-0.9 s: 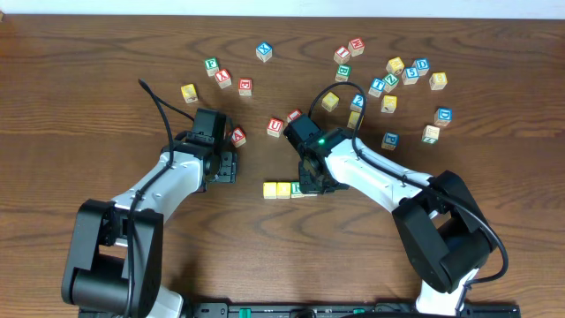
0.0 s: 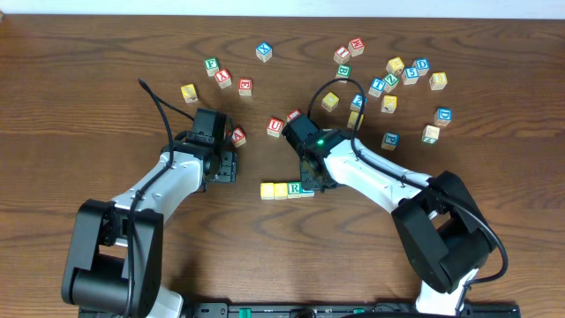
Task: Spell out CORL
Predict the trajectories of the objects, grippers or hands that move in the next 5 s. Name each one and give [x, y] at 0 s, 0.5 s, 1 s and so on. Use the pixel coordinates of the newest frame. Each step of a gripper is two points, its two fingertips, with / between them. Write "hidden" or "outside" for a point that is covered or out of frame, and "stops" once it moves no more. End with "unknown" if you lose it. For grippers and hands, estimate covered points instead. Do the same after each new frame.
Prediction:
robot's left gripper: [204, 161]/[232, 164] [204, 160]/[232, 163] [200, 150]/[231, 151] [168, 140]/[208, 143] [168, 145]/[207, 148] [168, 145]/[207, 148] [167, 165]/[205, 169] [148, 167]/[183, 167] [162, 178]/[194, 176] stops
robot's right gripper: [326, 179]/[326, 179] [333, 147]/[333, 147] [367, 100]/[367, 100] [385, 111]/[446, 114] [385, 111]/[446, 115] [385, 111]/[446, 115] [385, 111]/[446, 115] [385, 111]/[446, 115] [384, 112]/[446, 115] [383, 112]/[444, 115] [378, 94]/[439, 100]

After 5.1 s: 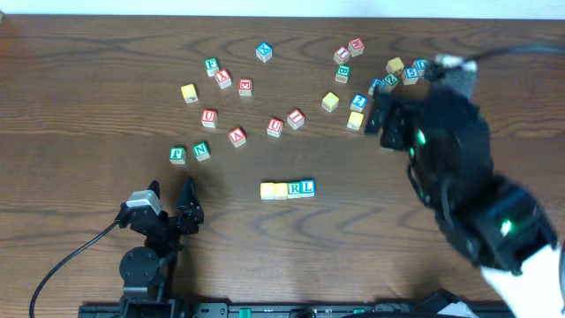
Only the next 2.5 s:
robot's right gripper: [379, 86]/[438, 95] [393, 153]/[440, 152] [406, 179]/[450, 181] stops

